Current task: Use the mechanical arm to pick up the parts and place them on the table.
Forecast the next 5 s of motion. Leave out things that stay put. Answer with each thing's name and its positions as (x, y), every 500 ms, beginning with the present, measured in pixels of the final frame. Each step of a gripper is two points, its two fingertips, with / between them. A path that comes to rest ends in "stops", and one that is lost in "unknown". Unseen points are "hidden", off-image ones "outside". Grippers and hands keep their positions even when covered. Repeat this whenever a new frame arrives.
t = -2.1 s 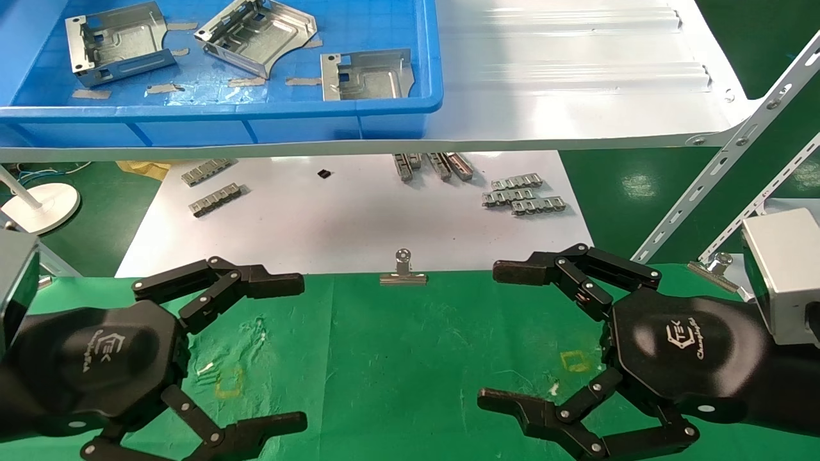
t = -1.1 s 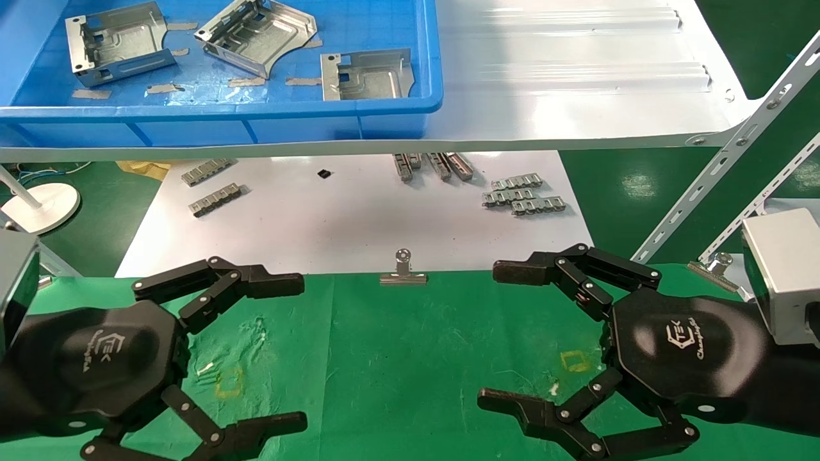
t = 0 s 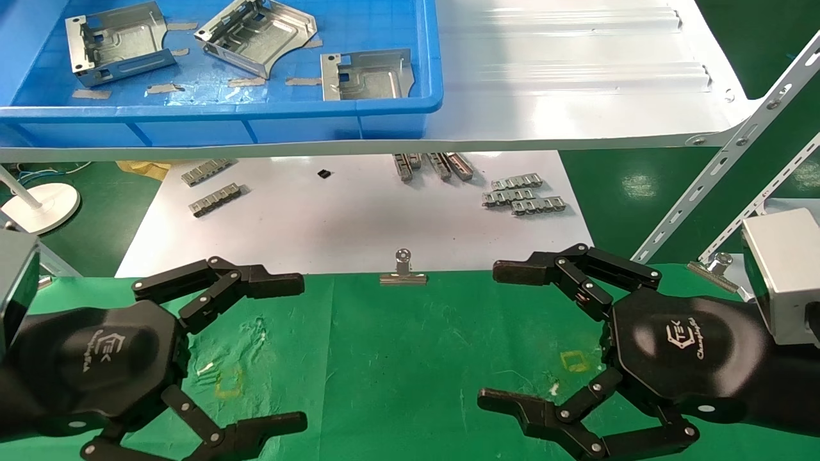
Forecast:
robot's left gripper: (289, 416)/(288, 302) (289, 416)/(288, 302) (289, 416)/(288, 302) (289, 416)/(288, 302) (289, 416)/(288, 302) (286, 389)/(284, 274) (297, 59)/outside (278, 2)/outside (265, 29)/outside (250, 26)/(218, 6) (242, 23)/(229, 15)
robot's right gripper: (484, 400)/(493, 272) (483, 397)/(492, 273) (474, 381)/(482, 282) (465, 351)/(470, 304) (464, 332)/(465, 320) stops

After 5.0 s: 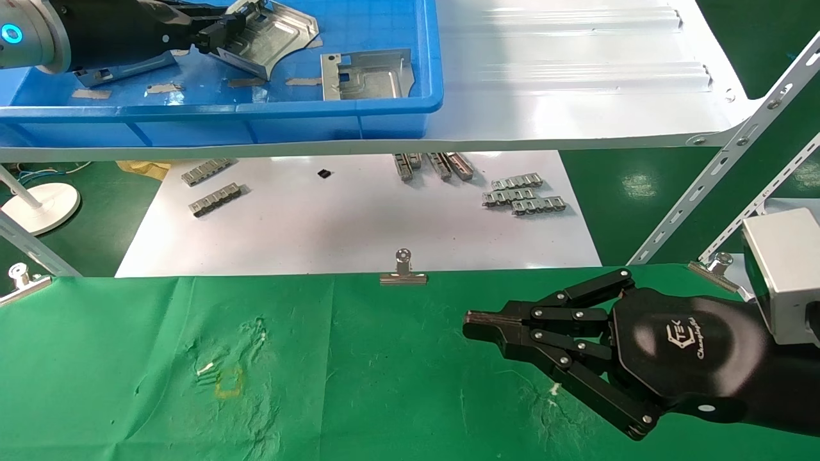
silver metal bracket: (260, 36) (275, 52) (290, 68) (243, 278) (214, 381) (219, 386) (236, 378) stops
robot's left gripper: (242, 22)/(230, 14) outside (259, 15)/(254, 3) (235, 222)/(233, 210) (219, 338)/(220, 329) (221, 343)/(223, 332) (226, 322)/(226, 296) (225, 331)/(223, 279) (246, 338)/(241, 271) (270, 344)/(262, 269) (284, 361)/(276, 275)
robot's right gripper: (464, 329)/(465, 323) (464, 331)/(465, 321) (464, 346)/(468, 307) (473, 378)/(481, 285) (482, 396)/(491, 274) stops

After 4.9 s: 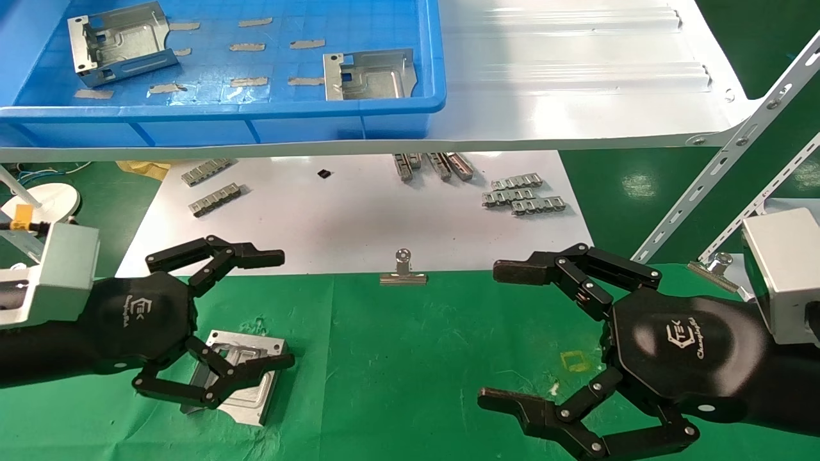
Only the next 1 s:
robot's left gripper: (281, 356)/(274, 273) (289, 394)/(285, 291) (289, 428)/(290, 308)

